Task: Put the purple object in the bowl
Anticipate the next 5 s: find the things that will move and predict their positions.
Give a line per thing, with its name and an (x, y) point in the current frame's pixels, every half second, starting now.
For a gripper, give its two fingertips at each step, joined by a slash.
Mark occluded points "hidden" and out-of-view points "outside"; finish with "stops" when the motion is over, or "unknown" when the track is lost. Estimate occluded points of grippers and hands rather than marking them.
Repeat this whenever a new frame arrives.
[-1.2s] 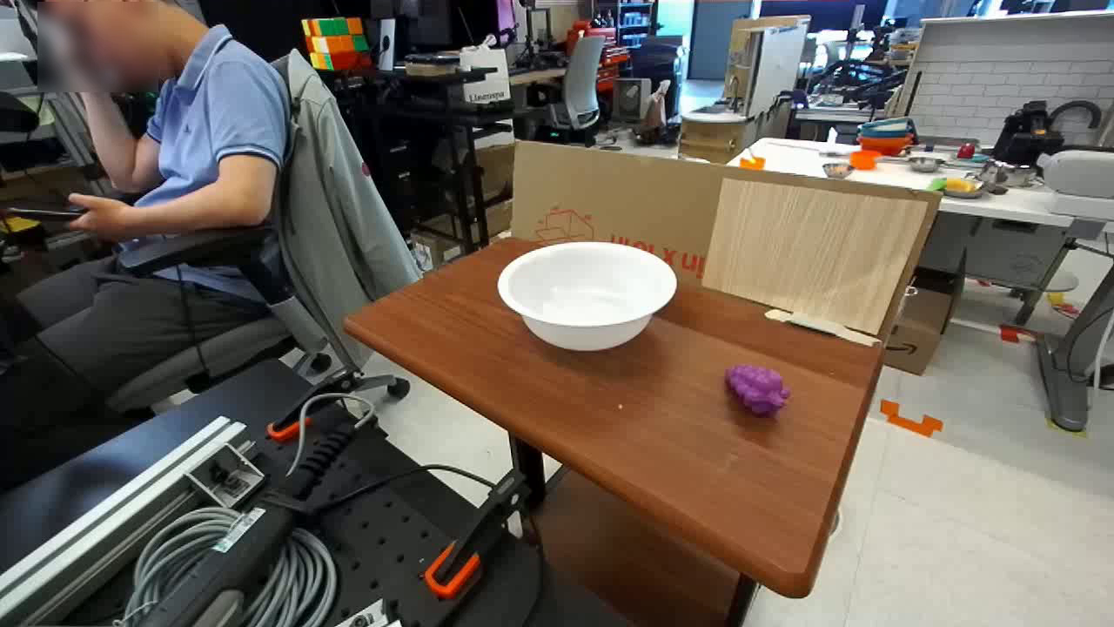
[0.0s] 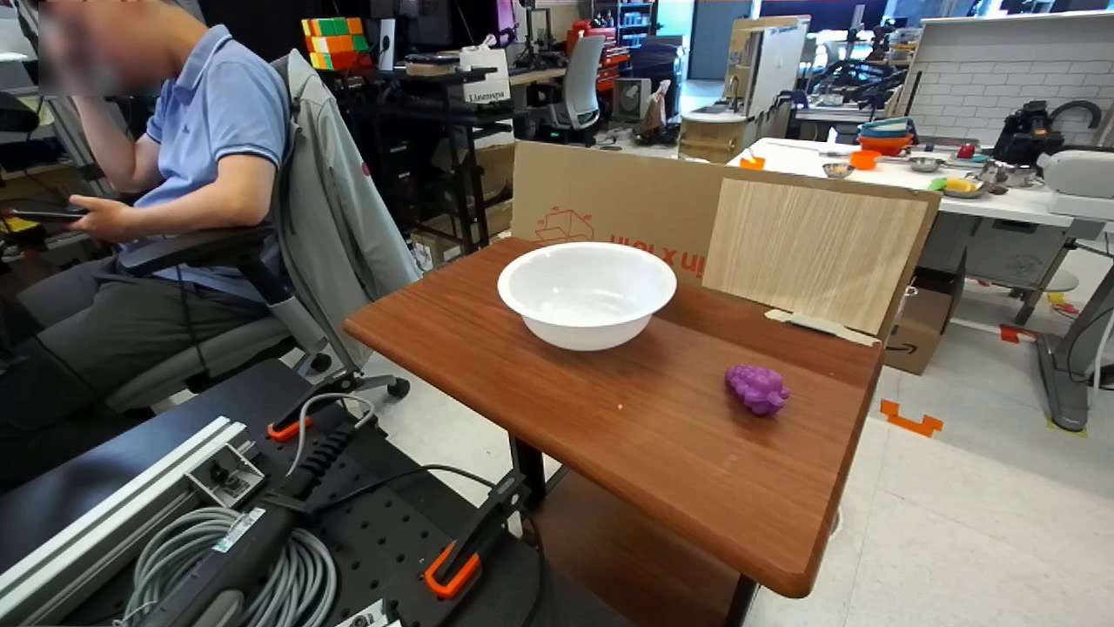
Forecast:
gripper: outside (716, 65)/(595, 52) (803, 101)/(694, 87) (799, 115)/(690, 103) (874, 123)/(745, 126) (880, 176)/(777, 206) (834, 247)/(741, 263) (782, 303)/(691, 306) (804, 336)/(708, 342) (812, 364)/(717, 371) (812, 401)/(737, 406)

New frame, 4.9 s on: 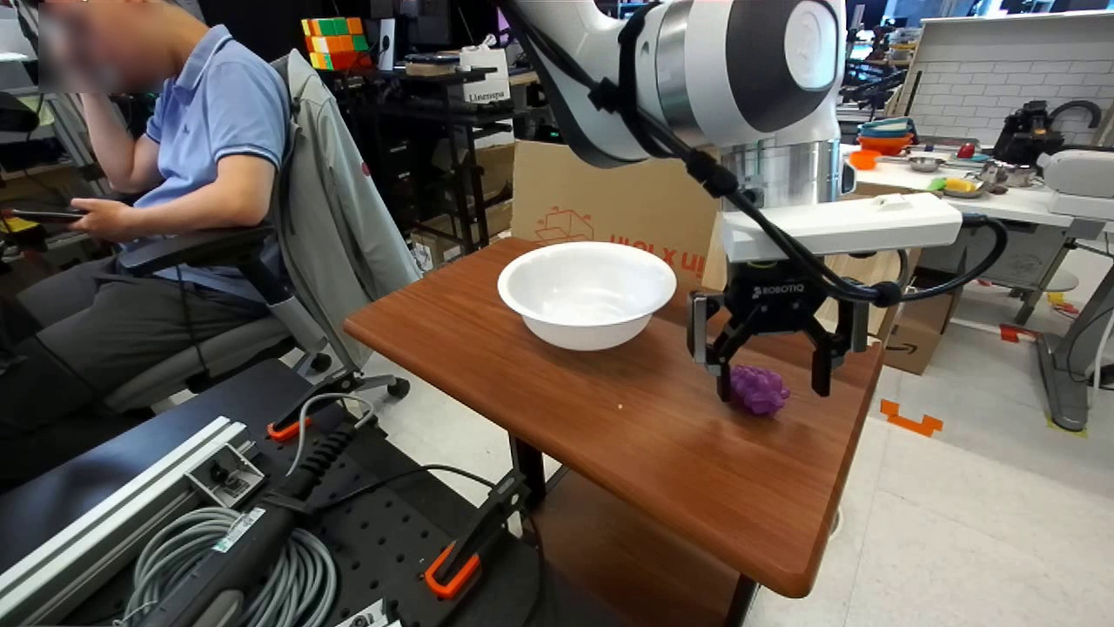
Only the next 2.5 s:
purple toy grapes: (757, 388) (769, 384) (766, 287) (727, 238) (669, 252) (611, 265)
gripper: (818, 392)/(728, 398) (805, 402)/(753, 405) (809, 333)/(758, 341) (724, 203)/(678, 217) (622, 221)/(584, 232) (613, 270)/(575, 278)

